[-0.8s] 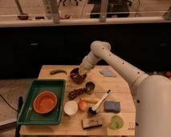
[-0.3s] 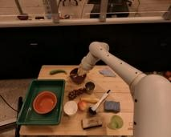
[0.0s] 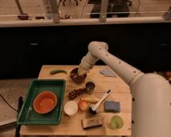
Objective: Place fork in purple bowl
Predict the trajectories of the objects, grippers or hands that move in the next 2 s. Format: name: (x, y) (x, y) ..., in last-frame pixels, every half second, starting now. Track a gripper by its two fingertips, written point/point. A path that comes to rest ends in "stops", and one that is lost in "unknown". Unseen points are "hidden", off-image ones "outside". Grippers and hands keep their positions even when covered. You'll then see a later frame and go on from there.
robot's right gripper: (80, 75)/(79, 74) (80, 74)/(80, 73) (79, 74)/(78, 73) (79, 78)/(75, 69) (81, 79)/(75, 67)

